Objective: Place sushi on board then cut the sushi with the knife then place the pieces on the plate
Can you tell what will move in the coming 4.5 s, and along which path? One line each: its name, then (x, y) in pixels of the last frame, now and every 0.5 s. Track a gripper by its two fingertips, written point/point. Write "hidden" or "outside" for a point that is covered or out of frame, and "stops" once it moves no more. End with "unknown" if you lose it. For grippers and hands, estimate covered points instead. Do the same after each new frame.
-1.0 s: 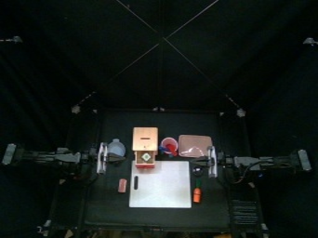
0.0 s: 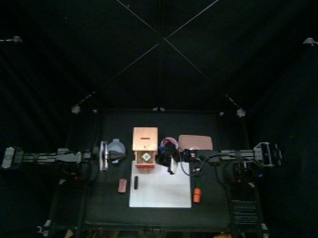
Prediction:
green and white sushi roll: (146, 158) (146, 158) (146, 158) (146, 158) (146, 158) (146, 158) (146, 158) (146, 158) (150, 159) (156, 160)
right gripper: (156, 159)/(157, 162) (154, 157)/(152, 161) (151, 154)/(147, 160) (149, 153)/(144, 160) (149, 154)/(143, 161) (150, 154)/(144, 161) (150, 154)/(144, 161) (149, 155)/(144, 160) (152, 156)/(147, 161) (157, 157)/(152, 162)

